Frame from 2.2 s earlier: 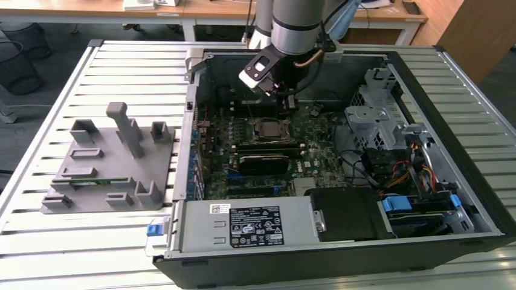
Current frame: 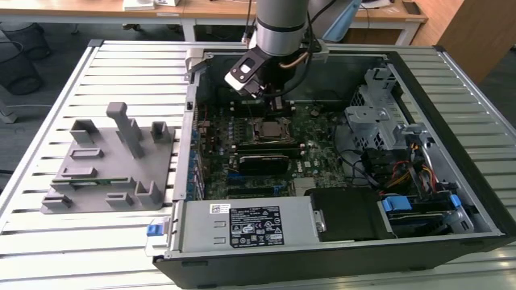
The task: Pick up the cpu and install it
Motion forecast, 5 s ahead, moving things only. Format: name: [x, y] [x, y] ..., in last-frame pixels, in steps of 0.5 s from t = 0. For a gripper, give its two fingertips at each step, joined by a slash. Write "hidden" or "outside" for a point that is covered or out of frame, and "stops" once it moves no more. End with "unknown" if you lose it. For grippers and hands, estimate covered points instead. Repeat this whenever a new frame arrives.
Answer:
gripper: [269, 121]/[269, 121] [266, 123]/[266, 123] [263, 124]/[263, 124] [261, 126]/[261, 126] [261, 127]/[261, 127] [260, 129]/[260, 129] [260, 130]/[260, 130] [260, 131]/[260, 130] [263, 131]/[263, 130] [266, 130]/[266, 130] [267, 127]/[267, 126]

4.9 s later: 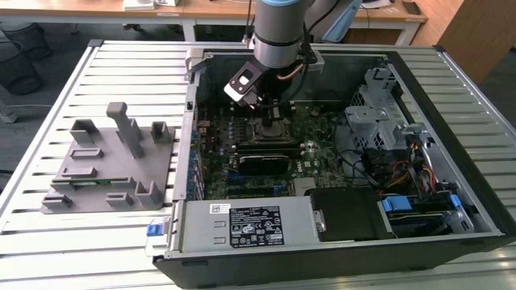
gripper: [267, 127]/[267, 127] [267, 124]/[267, 124] [268, 123]/[268, 123] [271, 123]/[271, 123] [272, 123]/[272, 123] [273, 123]/[273, 123] [273, 123]/[273, 123] [273, 123]/[273, 122] [273, 120]/[273, 120] [274, 116]/[274, 116] [275, 110]/[275, 110]

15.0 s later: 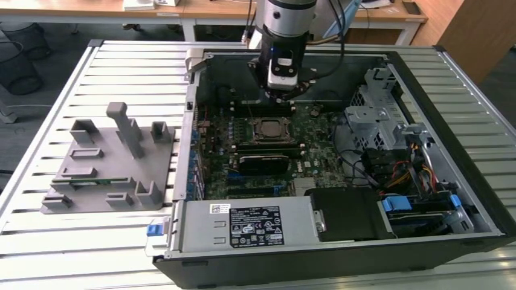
gripper: [273, 110]/[273, 110] [273, 111]/[273, 110] [273, 111]/[273, 111] [273, 111]/[272, 111] [273, 111]/[272, 111] [273, 111]/[272, 111] [274, 111]/[274, 111] [272, 111]/[272, 111] [271, 111]/[271, 111] [269, 112]/[269, 112] [260, 112]/[260, 112]

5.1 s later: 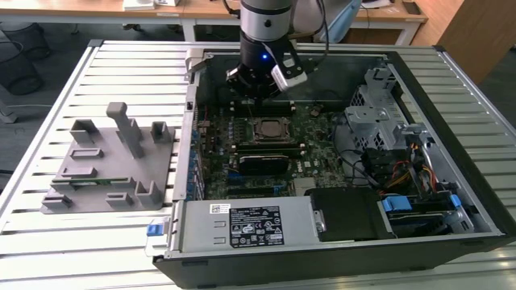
thin metal CPU socket lever: [251, 113] [251, 113] [251, 113] [251, 113] [251, 113] [251, 113] [251, 113] [251, 113] [257, 112] [264, 112] [267, 112]
gripper: [258, 112]/[258, 112] [252, 112]/[252, 112] [247, 112]/[247, 112] [244, 112]/[244, 112] [242, 110]/[242, 110] [241, 108]/[241, 108] [241, 106]/[241, 106] [242, 104]/[242, 104] [251, 104]/[250, 104] [260, 104]/[260, 104] [262, 103]/[262, 103]

